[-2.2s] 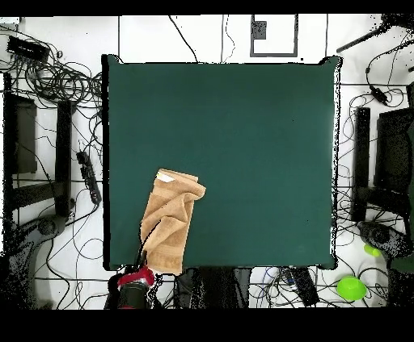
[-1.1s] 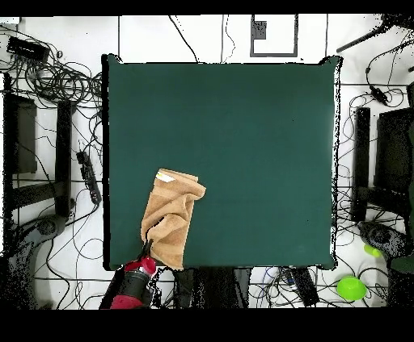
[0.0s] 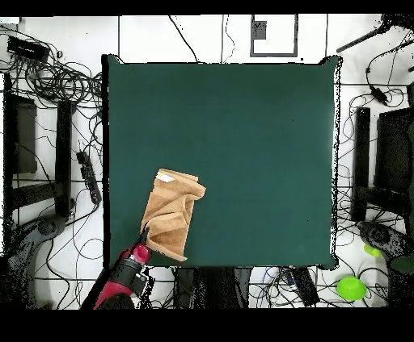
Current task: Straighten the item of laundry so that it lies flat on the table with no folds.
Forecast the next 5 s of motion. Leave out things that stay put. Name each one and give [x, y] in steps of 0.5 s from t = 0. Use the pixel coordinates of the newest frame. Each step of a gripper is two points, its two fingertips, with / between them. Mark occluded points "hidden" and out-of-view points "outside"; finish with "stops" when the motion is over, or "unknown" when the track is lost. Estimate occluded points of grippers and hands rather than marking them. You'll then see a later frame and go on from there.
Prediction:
gripper: [146, 228]/[146, 228] [137, 220]/[137, 220] [132, 216]/[132, 216] [128, 214]/[133, 211] [123, 205]/[130, 202] [172, 187]/[183, 186] [236, 175]/[249, 178] [233, 173]/[246, 176] [225, 167]/[237, 171] [215, 161]/[226, 167] [201, 165]/[209, 174]

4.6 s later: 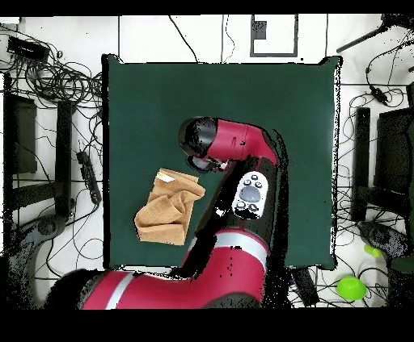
gripper: [213, 161]/[224, 167] [198, 168]/[206, 176] [188, 175]/[195, 184] [179, 183]/[185, 191] [182, 180]/[189, 189] [189, 172]/[195, 181] [194, 161]/[200, 171] [190, 168]/[196, 178] [180, 172]/[186, 183] [177, 178]/[183, 188] [180, 190]/[187, 199]

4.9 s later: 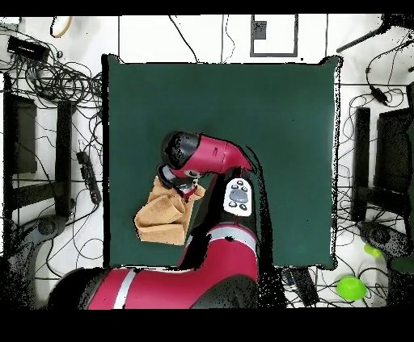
tan towel: [169, 208] [169, 208] [169, 208] [169, 208] [169, 208] [169, 208] [168, 208] [165, 207] [160, 206] [158, 205] [157, 204]
gripper: [179, 188]/[186, 198] [182, 194]/[188, 203] [178, 192]/[184, 202] [177, 190]/[183, 200] [177, 191]/[182, 197] [179, 194]/[179, 194] [178, 194]/[178, 194] [168, 193]/[168, 193] [150, 192]/[150, 192] [146, 189]/[146, 189] [144, 187]/[144, 187]

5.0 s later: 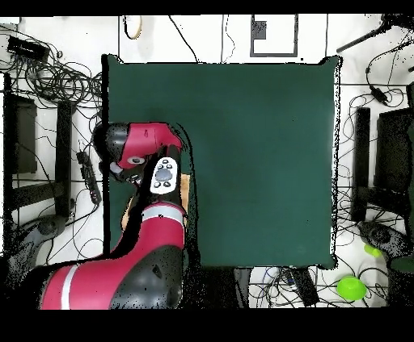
tan towel: [157, 204] [152, 201] [147, 196] [141, 188] [139, 184] stops
gripper: [144, 187]/[144, 187] [134, 187]/[134, 187] [121, 184]/[121, 184] [109, 174]/[109, 174] [108, 159]/[115, 168] [125, 150]/[131, 158] [128, 146]/[135, 154] [138, 140]/[145, 150] [164, 139]/[172, 150] [180, 146]/[185, 154] [175, 159]/[175, 159]

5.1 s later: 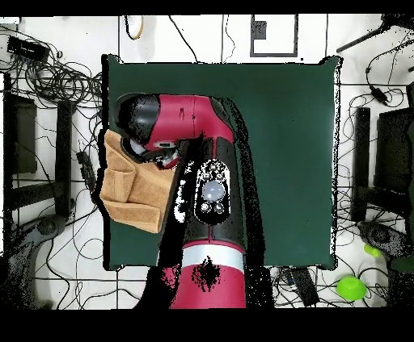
gripper: [170, 161]/[170, 161] [164, 161]/[164, 161] [167, 159]/[167, 159] [171, 159]/[171, 159] [172, 162]/[172, 162] [173, 167]/[173, 167] [175, 175]/[175, 175] [176, 178]/[176, 178] stops

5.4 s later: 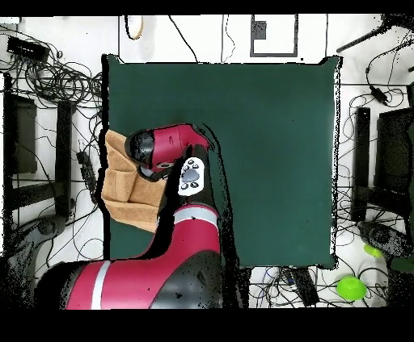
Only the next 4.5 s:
tan towel: [140, 182] [141, 181] [144, 180] [161, 177] [176, 174] [194, 171] [215, 169] [231, 168] [241, 167] [244, 167]
gripper: [179, 177]/[179, 177] [180, 176]/[180, 176] [184, 175]/[184, 175] [202, 174]/[202, 174] [217, 171]/[217, 171] [234, 170]/[234, 170] [253, 169]/[253, 169] [272, 168]/[272, 168] [282, 168]/[282, 168] [289, 169]/[289, 169]

